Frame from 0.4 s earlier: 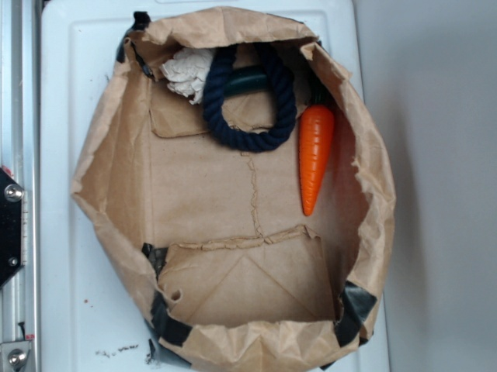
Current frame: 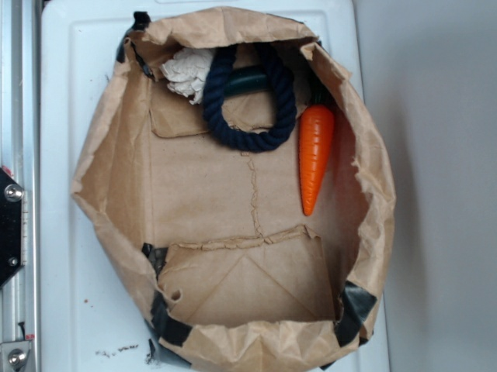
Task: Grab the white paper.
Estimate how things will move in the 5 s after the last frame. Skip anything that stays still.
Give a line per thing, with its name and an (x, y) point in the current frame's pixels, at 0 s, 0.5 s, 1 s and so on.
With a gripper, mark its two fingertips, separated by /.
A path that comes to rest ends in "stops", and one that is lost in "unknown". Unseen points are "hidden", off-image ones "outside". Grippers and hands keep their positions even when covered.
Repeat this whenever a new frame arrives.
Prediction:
black robot gripper: outside outside (165, 213)/(186, 112) (168, 201)/(189, 106) (174, 181)/(193, 95) (179, 164)/(196, 87) (179, 164)/(196, 87) (195, 145)/(214, 69) (189, 122)/(205, 46) (191, 116)/(205, 45) (193, 110)/(205, 44)

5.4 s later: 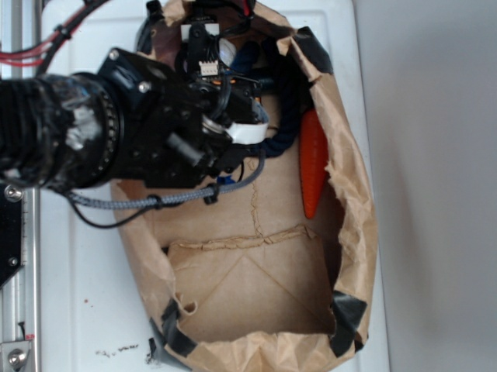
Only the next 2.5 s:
crumpled white paper: (208, 64) (203, 71) (197, 78) (191, 85) (191, 108) (192, 130)
dark green toy cucumber: (255, 84) (254, 88) (254, 92) (253, 96) stops
black robot gripper: (194, 105)/(205, 43) (189, 106)/(202, 50) (183, 108)/(199, 57) (178, 110)/(196, 64) (178, 134)/(196, 85) (179, 158)/(196, 105)

